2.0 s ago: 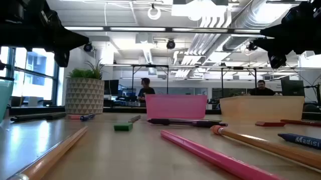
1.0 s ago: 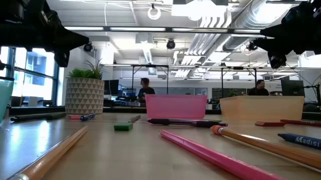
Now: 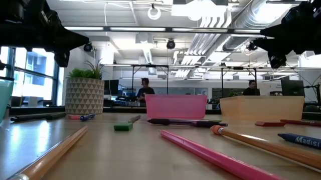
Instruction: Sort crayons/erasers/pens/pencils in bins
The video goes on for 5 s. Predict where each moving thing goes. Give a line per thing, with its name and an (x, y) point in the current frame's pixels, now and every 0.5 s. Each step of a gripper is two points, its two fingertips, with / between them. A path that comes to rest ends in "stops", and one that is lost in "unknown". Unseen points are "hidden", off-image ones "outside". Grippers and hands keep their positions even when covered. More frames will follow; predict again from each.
robot's left gripper: (89, 40)/(89, 40) (90, 41)/(90, 41) (90, 41)/(90, 41) (90, 47)/(90, 44) (90, 41)/(90, 33) (93, 26)/(94, 20) (95, 35)/(98, 29) (90, 61)/(97, 57) (78, 85)/(86, 83) (82, 107)/(91, 106) (79, 120)/(88, 119)

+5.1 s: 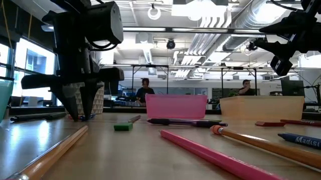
blue pen: (88, 117) (87, 117) (89, 116) (85, 105) (73, 79) hidden hidden hidden hidden hidden hidden
robot's left gripper: (79, 121)/(88, 120) (80, 122)/(85, 122) (83, 122)/(85, 121) (84, 117)/(86, 117) (71, 85)/(73, 84) outside outside outside outside outside (24, 6)/outside
robot's right gripper: (260, 32)/(255, 43) (260, 32)/(255, 44) (260, 32)/(255, 44) (260, 32)/(255, 43) (260, 30)/(255, 42) (256, 31)/(252, 42) (253, 30)/(250, 41) (254, 17)/(251, 29) (251, 30)/(251, 41) (279, 70)/(282, 77) (293, 95)/(297, 98)

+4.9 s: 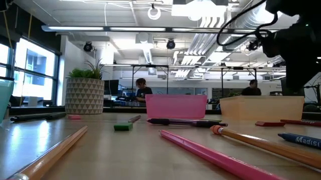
red crayon: (303, 123) (303, 123) (302, 123) (301, 123) (292, 118) (253, 96) (236, 80) hidden hidden hidden hidden
robot's left gripper: outside (66, 28)/(72, 18) (77, 38)/(83, 30) (73, 49)/(79, 43) (64, 59)/(69, 54) (65, 59)/(70, 55) (65, 59)/(71, 55) (62, 68)/(71, 65) (76, 81)/(87, 78) (74, 97)/(86, 95) (69, 109)/(81, 108)
robot's right gripper: (290, 90)/(295, 94) (295, 110)/(300, 111) (294, 125)/(300, 124) (295, 127)/(297, 127) (290, 123)/(291, 123) (242, 95)/(242, 95) (234, 74)/(234, 74) (245, 85)/(245, 85) (249, 101)/(249, 101) (250, 110)/(251, 109) (246, 108)/(248, 106)

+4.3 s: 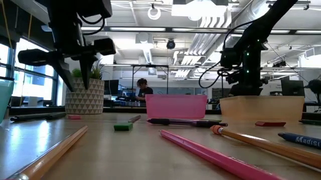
pink eraser: (75, 117) (75, 117) (75, 117) (75, 117) (74, 117) (75, 116) (88, 109) (115, 93) (142, 77) (160, 74) (163, 83)
robot's left gripper: (75, 92)/(87, 90) (70, 105)/(83, 104) (74, 108)/(85, 107) (70, 112)/(82, 111) (67, 121)/(79, 119) (70, 120)/(74, 119) (99, 102)/(103, 101) (145, 77)/(147, 75) (157, 61)/(159, 59) (158, 76)/(160, 75) (158, 92)/(160, 92)
robot's right gripper: (250, 108)/(250, 108) (248, 109)/(250, 108) (246, 108)/(248, 106) (247, 108)/(249, 106) (247, 108)/(249, 106) (245, 99)/(247, 97) (245, 87)/(247, 86) (241, 75)/(244, 75) (230, 68)/(234, 69) (227, 64)/(231, 66) (227, 67)/(231, 70)

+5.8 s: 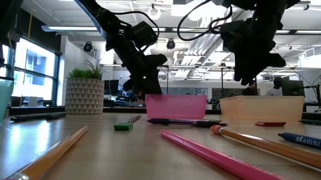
orange pencil: (271, 147) (271, 147) (271, 147) (271, 147) (271, 147) (271, 147) (271, 147) (271, 146) (271, 146) (269, 118) (273, 63)
robot's left gripper: (156, 98)/(160, 95) (157, 90)/(162, 86) (139, 65)/(143, 60) (98, 57)/(101, 52) (62, 57)/(64, 55) (63, 57)/(63, 55) (62, 57)/(61, 55) (62, 57)/(61, 55) (62, 57)/(60, 55) (62, 57)/(58, 54) (68, 56)/(65, 53)
robot's right gripper: (236, 81)/(242, 85) (217, 62)/(222, 69) (217, 36)/(221, 43) (218, 30)/(223, 38) (216, 51)/(224, 58) (214, 85)/(227, 90) (201, 118)/(221, 123) (209, 134)/(222, 136) (219, 136)/(220, 136) (206, 105)/(207, 105) (214, 48)/(215, 49)

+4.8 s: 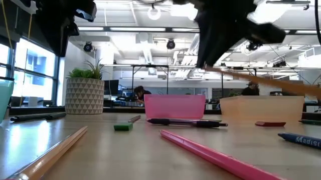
orange pencil: (266, 82) (285, 36) (307, 26) hidden hidden hidden hidden hidden hidden hidden hidden
black pen: (37, 117) (37, 117) (37, 117) (37, 117) (37, 117) (37, 117) (37, 117) (37, 117) (34, 117) (34, 117) (35, 108)
robot's left gripper: (63, 57)/(59, 54) (80, 53)/(80, 49) (91, 50)/(96, 45) (82, 62)/(90, 58) (65, 68)/(74, 67) (50, 77)/(59, 78) (32, 102)/(43, 103) (26, 111)/(37, 112) (27, 117)/(37, 118) (26, 121)/(32, 121) (30, 117)/(31, 117)
robot's right gripper: (202, 66)/(203, 67) (241, 32)/(241, 32) (279, 26)/(280, 26) outside outside outside outside outside outside outside outside

